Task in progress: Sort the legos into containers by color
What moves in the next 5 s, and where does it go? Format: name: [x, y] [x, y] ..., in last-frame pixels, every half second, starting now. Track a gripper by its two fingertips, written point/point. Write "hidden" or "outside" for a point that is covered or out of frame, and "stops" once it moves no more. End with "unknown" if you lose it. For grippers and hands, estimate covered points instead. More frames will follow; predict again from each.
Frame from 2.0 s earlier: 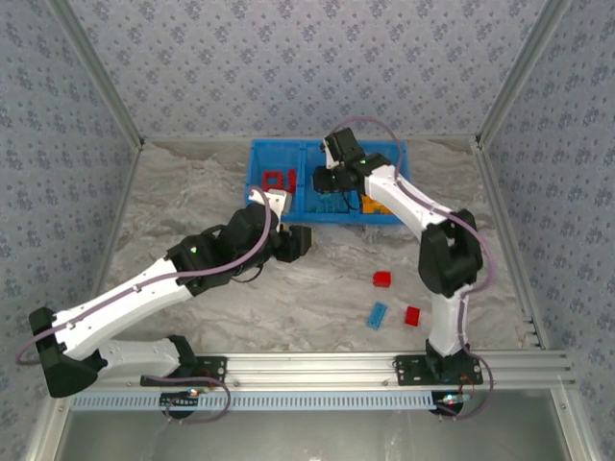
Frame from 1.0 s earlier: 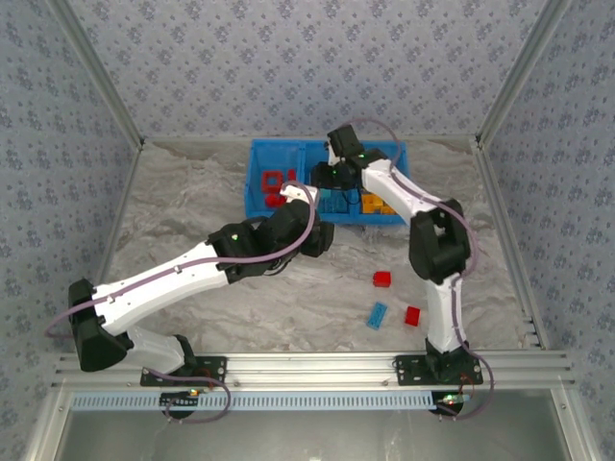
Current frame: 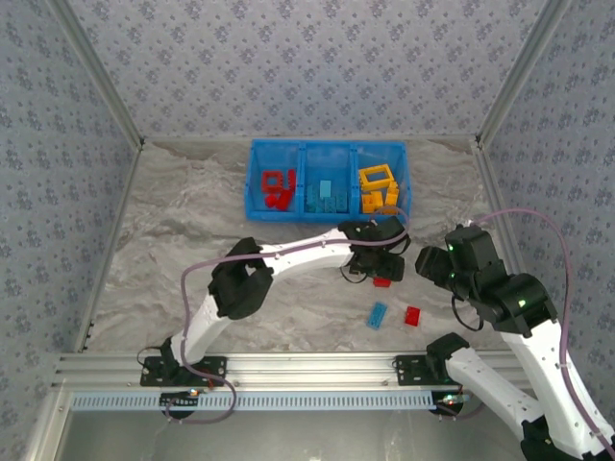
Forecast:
red lego brick: [381, 279] [381, 279] hidden hidden [280, 201] stops
robot's left gripper: [366, 270]/[394, 274] [367, 277]/[392, 281] [356, 273]/[372, 276] [270, 212]/[287, 210] [259, 190]/[273, 190] [256, 197]/[276, 197] [264, 188]/[290, 188] [298, 276]/[318, 290] [297, 282]/[317, 295] [285, 269]/[306, 280] [283, 232]/[308, 239]
robot's right gripper: [424, 258]/[446, 267] [427, 260]/[448, 269] [416, 261]/[436, 269] [334, 261]/[353, 256] [303, 253]/[323, 247] [309, 253]/[330, 247] [355, 275]/[379, 279] [366, 312]/[389, 323] [371, 312]/[383, 320] [368, 294]/[377, 297] [331, 191]/[341, 192]

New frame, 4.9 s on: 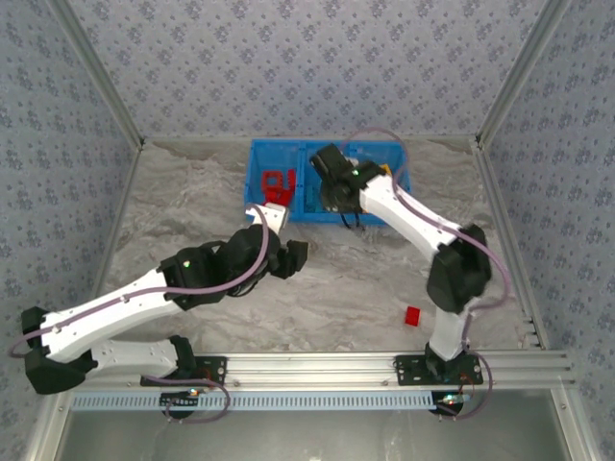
robot's left gripper: [276, 237]/[302, 244] [296, 223]/[321, 228] [298, 225]/[322, 230] [301, 228]/[323, 233] [344, 274]/[366, 284] [396, 302]/[420, 319] [402, 312]/[420, 327] [399, 308]/[409, 317] [332, 241]/[344, 245] [264, 206]/[275, 205] [278, 199]/[288, 197]
robot's right gripper: [333, 202]/[343, 203] [332, 182]/[340, 182] [329, 182]/[343, 182] [329, 164]/[344, 165] [389, 199]/[409, 204] [431, 233]/[458, 242] [437, 241]/[463, 250] [430, 245]/[456, 253] [383, 238]/[405, 238] [313, 248]/[335, 241] [299, 251]/[322, 242]

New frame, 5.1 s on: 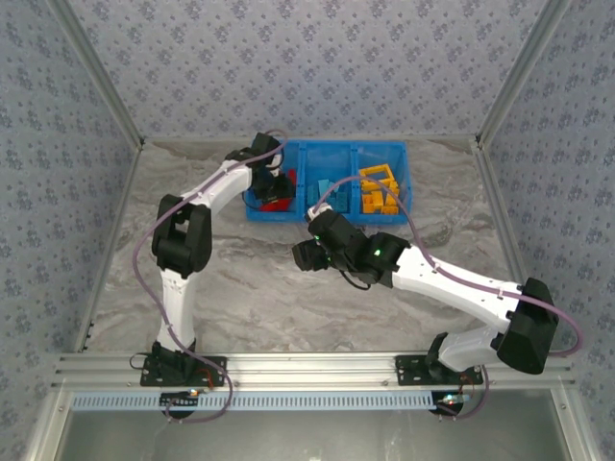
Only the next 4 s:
robot's left gripper: [280, 199]/[291, 197] [278, 206]/[292, 202] [242, 216]/[267, 207] [196, 244]/[224, 224] [167, 259]/[198, 240] [161, 230]/[194, 220] [170, 228]/[202, 223] stops
robot's right gripper: [300, 250]/[322, 242] [303, 248]/[325, 240] [366, 243]/[398, 243] [425, 219]/[459, 238] [429, 227]/[463, 241] [413, 221]/[447, 225] stops

